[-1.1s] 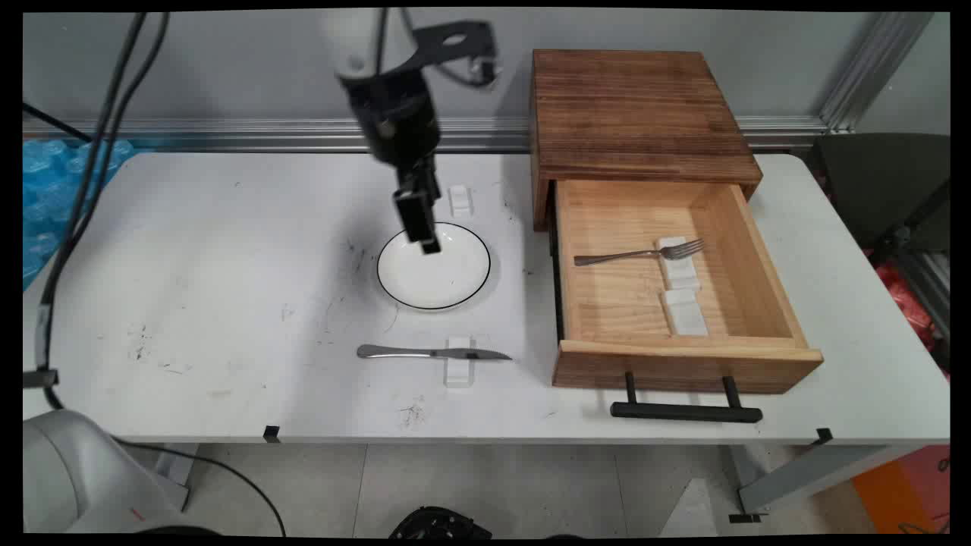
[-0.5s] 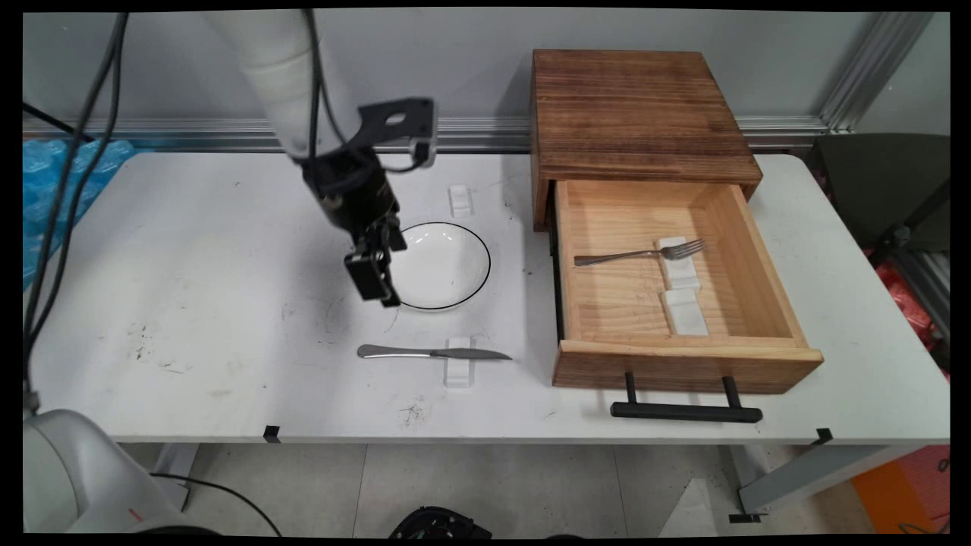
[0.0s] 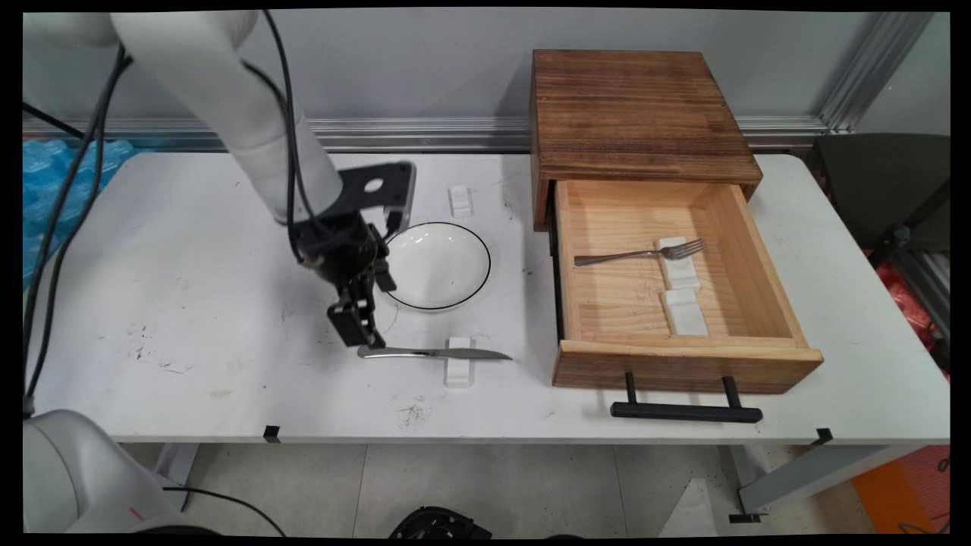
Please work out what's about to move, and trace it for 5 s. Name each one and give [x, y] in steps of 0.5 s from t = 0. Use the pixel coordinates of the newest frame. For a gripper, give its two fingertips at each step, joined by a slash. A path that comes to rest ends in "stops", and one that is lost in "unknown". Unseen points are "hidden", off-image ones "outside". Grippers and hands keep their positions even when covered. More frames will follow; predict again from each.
silver table knife: [434, 353] [434, 353] [434, 353] [434, 353] [434, 353] [434, 353] [423, 343] [450, 307] [508, 259] [583, 250] [645, 264]
black robot gripper: [375, 346]/[390, 288] [380, 370]/[394, 312] [399, 376]/[411, 319] [410, 378]/[422, 322] [417, 369]/[424, 339] [419, 361]/[422, 350] [407, 351]/[410, 340] [435, 316]/[437, 305] [492, 269]/[492, 257] [568, 261]/[566, 249] [632, 274]/[630, 262]

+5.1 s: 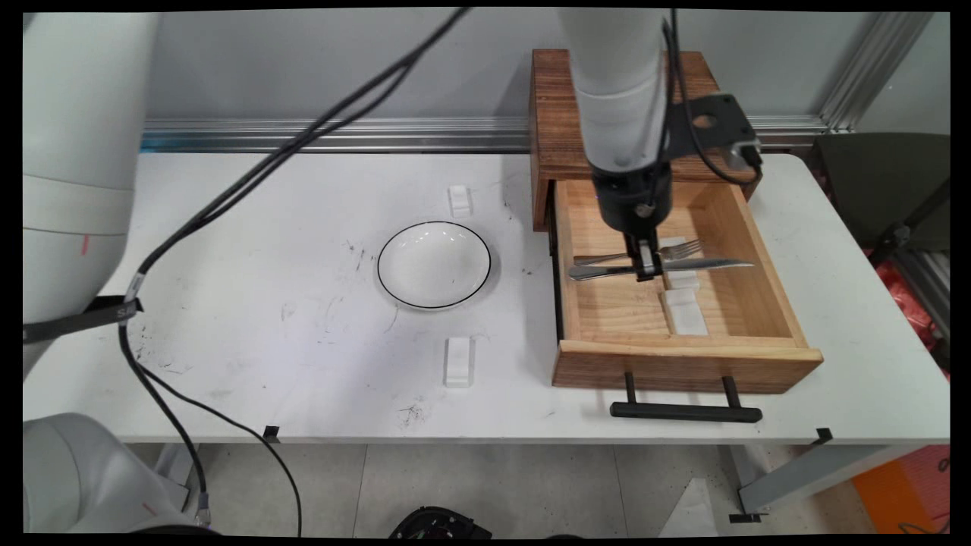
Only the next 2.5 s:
silver table knife: [660, 268] [678, 284] [680, 293] [673, 297] [658, 298] [654, 300]
black robot gripper: [648, 278]/[646, 265] [672, 293]/[671, 281] [674, 303]/[672, 291] [668, 309]/[666, 297] [654, 311]/[652, 296] [655, 322]/[651, 285]

